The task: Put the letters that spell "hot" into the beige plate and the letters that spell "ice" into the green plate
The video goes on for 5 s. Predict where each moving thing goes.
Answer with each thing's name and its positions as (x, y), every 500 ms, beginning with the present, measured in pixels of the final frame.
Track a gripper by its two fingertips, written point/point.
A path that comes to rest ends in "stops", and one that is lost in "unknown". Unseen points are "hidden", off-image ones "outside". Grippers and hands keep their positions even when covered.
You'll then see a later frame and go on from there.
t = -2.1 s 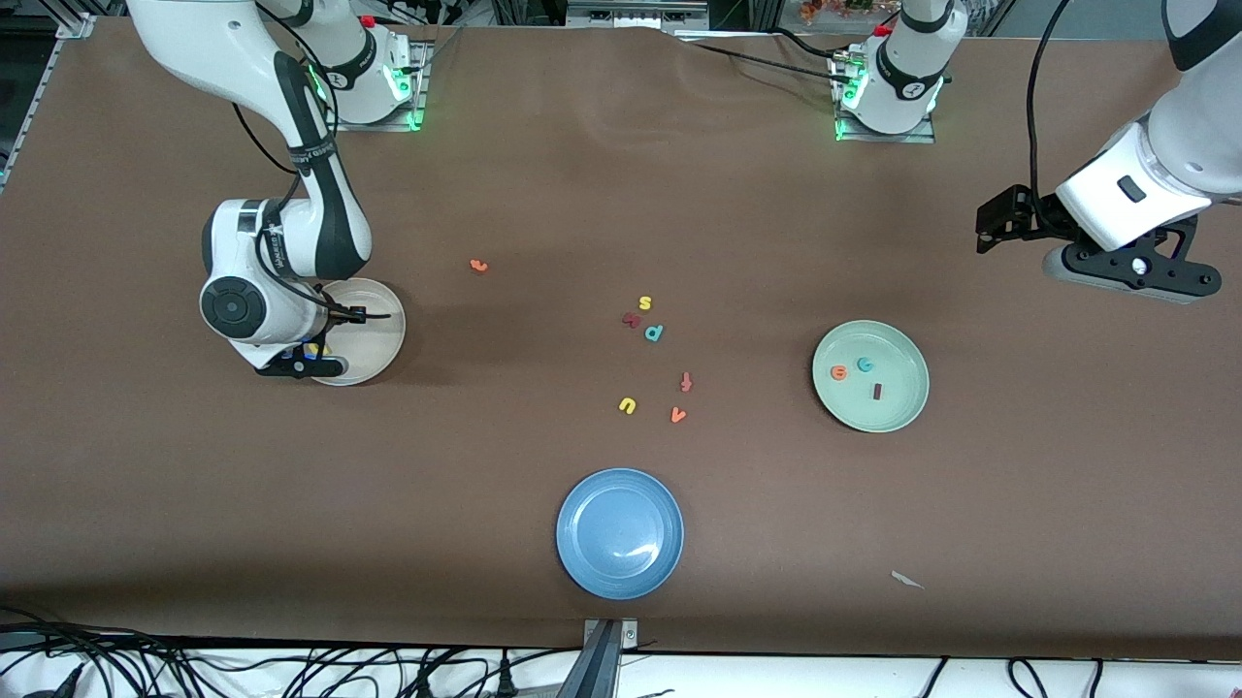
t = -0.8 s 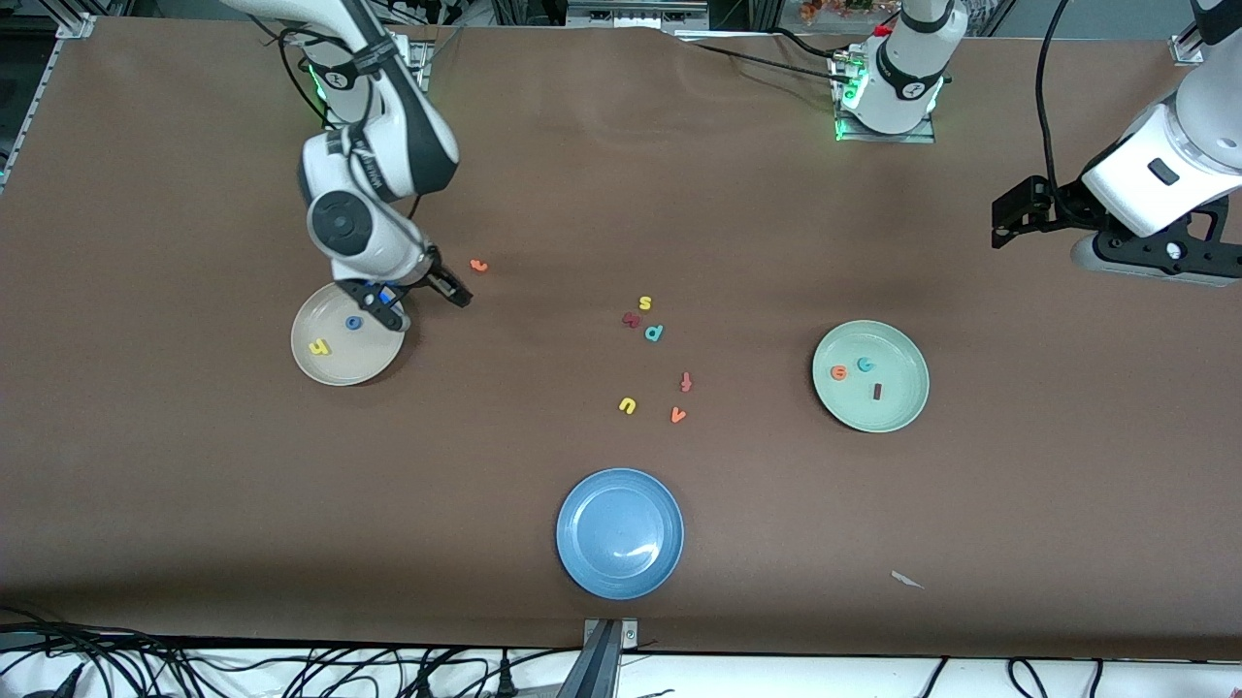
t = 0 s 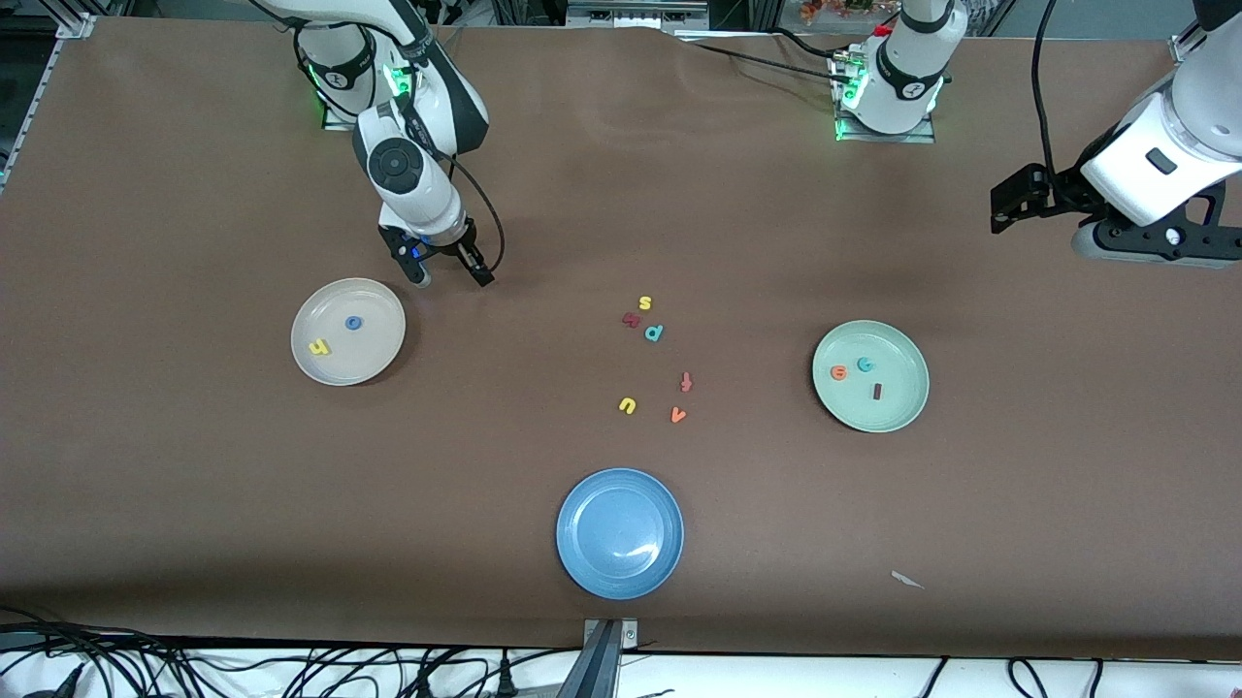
orange letter t: hidden hidden hidden hidden (472, 268) (472, 266) hidden hidden hidden hidden (380, 312)
robot's right gripper: (464, 242)/(487, 278) (467, 248)/(486, 276) (471, 255)/(484, 275) (474, 257)/(486, 274) (480, 262)/(485, 269) (481, 260)/(484, 263) (463, 258)/(466, 261) (374, 283)/(377, 285) (378, 305)/(384, 309) (324, 308)/(364, 326) (219, 299)/(282, 317)

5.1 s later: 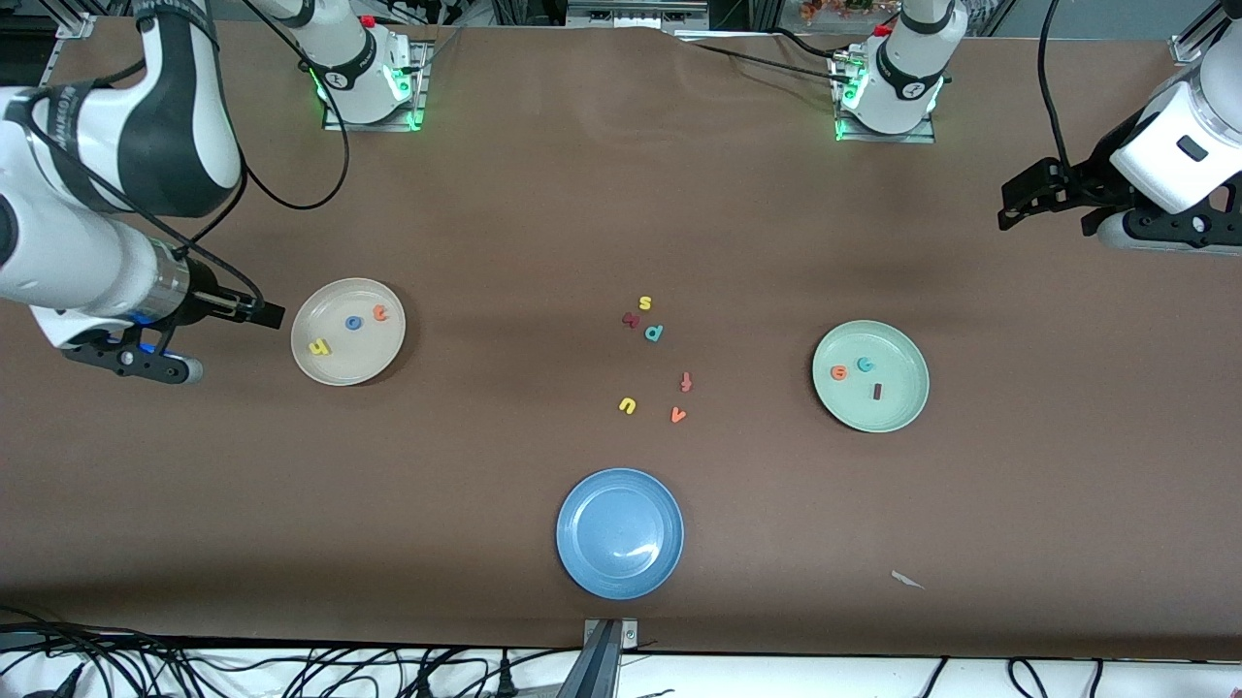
robot's right gripper: (209, 302)/(275, 318) (161, 297)/(234, 306) (145, 305)/(215, 312) (122, 298)/(194, 305) (131, 292)/(202, 298) stops

